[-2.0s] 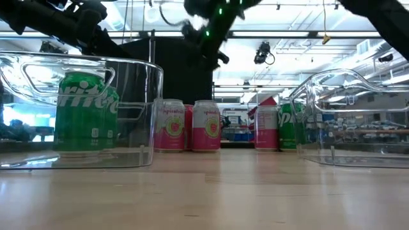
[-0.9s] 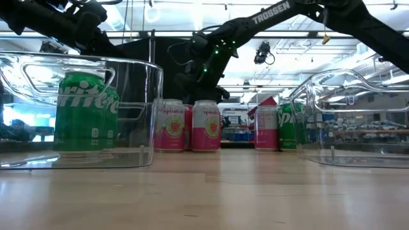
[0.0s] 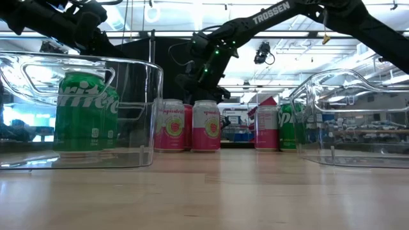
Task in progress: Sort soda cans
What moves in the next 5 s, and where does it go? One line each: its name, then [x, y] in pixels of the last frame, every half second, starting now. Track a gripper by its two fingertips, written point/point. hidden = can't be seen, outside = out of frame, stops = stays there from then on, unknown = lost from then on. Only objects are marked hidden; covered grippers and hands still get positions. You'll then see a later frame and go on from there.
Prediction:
clear plastic bin: [80, 110] [80, 110] [80, 110] [80, 110] [80, 110] [84, 110] [90, 111] [93, 111] stops
green Sprite can: [81, 114] [81, 114] [81, 114] [81, 114] [81, 114] [83, 115] [87, 115] [90, 116] stops
green Sprite can: hidden hidden hidden [210, 88] [191, 70] [165, 74] [150, 98] [147, 116] [144, 123] stops
robot's left gripper: [131, 61]/[131, 61] [131, 61]/[131, 61] [131, 62]/[131, 61] [131, 62]/[131, 61] [132, 59]/[132, 59] [133, 57]/[133, 57] [133, 58]/[133, 58] [132, 59]/[132, 59] [132, 60]/[132, 60] [131, 57]/[131, 57] [124, 53]/[124, 53]
robot's right gripper: [184, 111]/[202, 114] [187, 112]/[206, 116] [194, 118]/[212, 121] [200, 97]/[213, 99] [188, 41]/[201, 50] [146, 47]/[161, 60] [143, 74]/[158, 82] [137, 101]/[154, 106] [130, 96]/[152, 103] [160, 82]/[172, 86] [208, 77]/[209, 76]

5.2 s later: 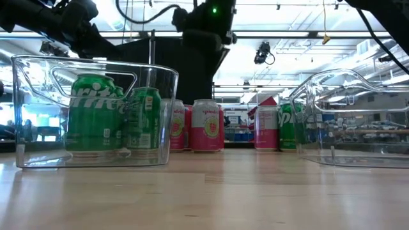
clear plastic bin: [95, 111] [95, 111] [95, 111] [95, 111] [95, 111] [95, 111] [95, 111] [95, 111] [97, 111] [101, 112] [104, 112]
green Sprite can: [292, 127] [292, 127] [292, 127] [292, 127] [292, 127] [291, 126] [267, 100] [206, 64] [158, 88] [150, 117] [148, 118]
robot's right gripper: [208, 80]/[208, 80] [228, 87]/[228, 87] [281, 86]/[281, 86] [282, 94]/[299, 93] [278, 103]/[301, 102] [282, 121]/[303, 120] [263, 92]/[278, 96] [194, 32]/[209, 48] [140, 68]/[159, 76] [135, 105]/[154, 108] [134, 83]/[154, 90]

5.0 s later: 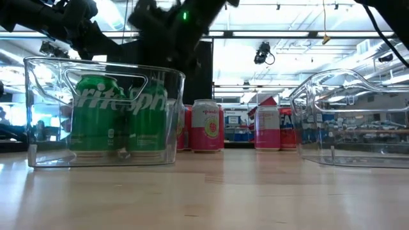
clear plastic bin: [104, 112] [104, 112] [98, 116] [96, 121] [97, 123] [97, 123] [100, 125] [109, 127] [114, 127] stops
green Sprite can: [95, 116] [95, 116] [92, 119] [89, 122] [89, 123] [89, 123] [97, 126] [105, 127] [111, 127] stops
green Sprite can: [109, 120] [109, 120] [105, 122] [101, 124] [101, 125] [101, 125] [107, 127] [113, 128] [118, 128] stops
green Sprite can: hidden hidden hidden hidden hidden hidden [134, 127] [140, 128] stops
green Sprite can: [148, 118] [148, 118] [140, 120] [131, 122] [128, 123] [128, 123] [127, 126] [133, 127] [137, 127] stops
clear plastic bin: [358, 119] [358, 119] [358, 119] [358, 119] [358, 119] [358, 119] [358, 119] [358, 119] [358, 119] [358, 119] [341, 119]
robot's left gripper: [125, 52]/[125, 52] [125, 52]/[125, 52] [124, 47]/[124, 46] [120, 38]/[120, 38] [110, 38]/[110, 38] [105, 90]/[105, 90] [90, 116]/[90, 116] [97, 111]/[97, 111] [104, 112]/[104, 112] [114, 96]/[114, 96] [124, 77]/[124, 77]
robot's right gripper: [134, 83]/[154, 90] [162, 52]/[162, 53] [153, 79]/[153, 79] [144, 89]/[144, 89] [144, 79]/[144, 79] [170, 33]/[170, 33] [179, 42]/[179, 42] [184, 45]/[184, 45] [203, 64]/[203, 64] [287, 67]/[287, 67] [261, 101]/[261, 101]

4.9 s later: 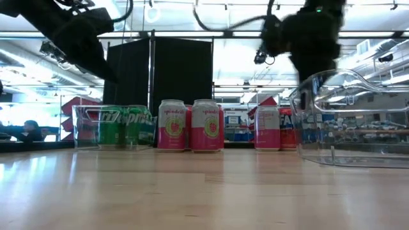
clear plastic bin: [358, 119] [293, 120] [289, 120] [289, 120] [270, 119] [248, 118] [227, 118] [217, 118] [217, 117] [213, 115] [216, 115]
robot's left gripper: [120, 82]/[120, 82] [139, 53]/[139, 53] [180, 51]/[180, 51] [187, 83]/[187, 83] [147, 85]/[147, 85] [158, 110]/[158, 110] [150, 92]/[150, 92] [119, 57]/[119, 57] [114, 96]/[114, 96] [130, 103]/[130, 103] [152, 54]/[152, 54]
robot's right gripper: [300, 108]/[300, 108] [207, 73]/[207, 73] [267, 73]/[267, 73] [328, 76]/[328, 76] [339, 105]/[339, 105] [332, 103]/[332, 103] [309, 87]/[309, 87] [297, 72]/[297, 72] [287, 90]/[287, 90] [241, 65]/[241, 65] [218, 57]/[219, 59]

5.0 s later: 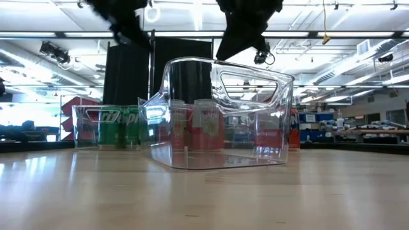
robot's left gripper: [154, 51]/[154, 51] [166, 78]/[166, 77] [178, 85]/[181, 82] [181, 106]/[185, 104] [184, 111]/[188, 108] [184, 105]/[189, 102] [177, 105]/[180, 105] [182, 97]/[186, 94] [177, 102]/[182, 96] [174, 104]/[177, 100] [174, 102]/[174, 101]
robot's right gripper: [218, 58]/[219, 59] [226, 68]/[227, 69] [248, 70]/[248, 70] [250, 65]/[250, 65] stops

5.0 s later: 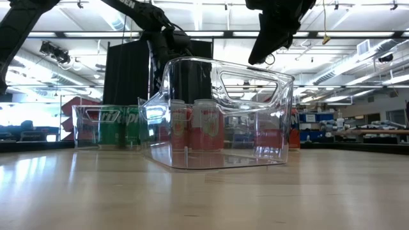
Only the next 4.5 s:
red soda can: [185, 127] [185, 127] [185, 127] [185, 127] [185, 127] [185, 127] [186, 98] [177, 93] [166, 94] [155, 95]
robot's left gripper: [174, 102]/[174, 101] [183, 101]/[188, 97] [179, 108]/[185, 104] [179, 109]/[184, 106] [181, 117]/[186, 113] [179, 113]/[182, 111] [185, 84]/[188, 81] [181, 54]/[182, 48] [176, 39]/[171, 27] [168, 80]/[155, 72]

